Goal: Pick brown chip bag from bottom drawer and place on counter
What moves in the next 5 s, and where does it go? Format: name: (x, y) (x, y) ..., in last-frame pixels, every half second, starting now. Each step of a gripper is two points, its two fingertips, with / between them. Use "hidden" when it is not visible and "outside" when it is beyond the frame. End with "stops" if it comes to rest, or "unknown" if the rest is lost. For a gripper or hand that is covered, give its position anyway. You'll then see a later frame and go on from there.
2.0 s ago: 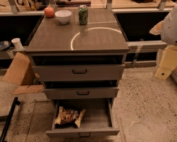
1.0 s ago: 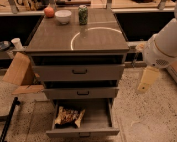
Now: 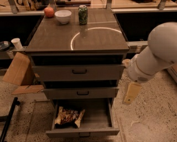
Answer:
robot gripper with yellow fingers: (126, 103)/(123, 62) (114, 111)/(112, 74) (109, 113)/(107, 77) (104, 118)/(103, 84) (96, 121)/(97, 90) (88, 124)/(91, 97) (82, 128)/(87, 102) (82, 128)/(86, 103) (82, 128)/(87, 105) (82, 130)/(88, 108) (81, 129)/(86, 109)

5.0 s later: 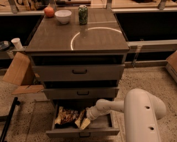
brown chip bag: (69, 116) (69, 116) (69, 116) (69, 117) (69, 117) (68, 117) (67, 118) (68, 119) (72, 120) (72, 120) (70, 116)
robot gripper with yellow fingers: (81, 129)/(86, 109) (78, 126)/(84, 106) (76, 124)/(83, 106) (75, 123)/(81, 106) (74, 121)/(79, 109) (73, 120)/(77, 111) (73, 119)/(75, 114) (75, 120)/(76, 116) (79, 122)/(80, 118) (80, 121)/(81, 117) (79, 116)/(79, 112)

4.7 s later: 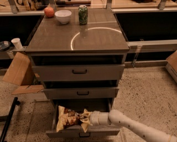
brown chip bag: (72, 118) (69, 114) (69, 110) (70, 104) (71, 91) (71, 77) (70, 69) (66, 57) (60, 38) (57, 28) (55, 28)
robot gripper with yellow fingers: (80, 120)/(81, 115) (78, 115)/(79, 110) (78, 109)/(79, 104) (80, 103)/(80, 98) (81, 89)/(81, 85) (81, 75)/(81, 70) (80, 65)/(80, 60) (77, 54)/(77, 48) (73, 34)/(74, 28) (69, 25)/(70, 19) (66, 26)/(68, 20)

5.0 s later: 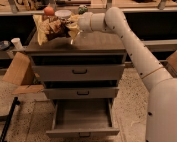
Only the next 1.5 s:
robot gripper with yellow fingers: (66, 26)/(68, 20) (64, 28)/(66, 20) (61, 31)/(64, 20) (59, 32)/(63, 19)

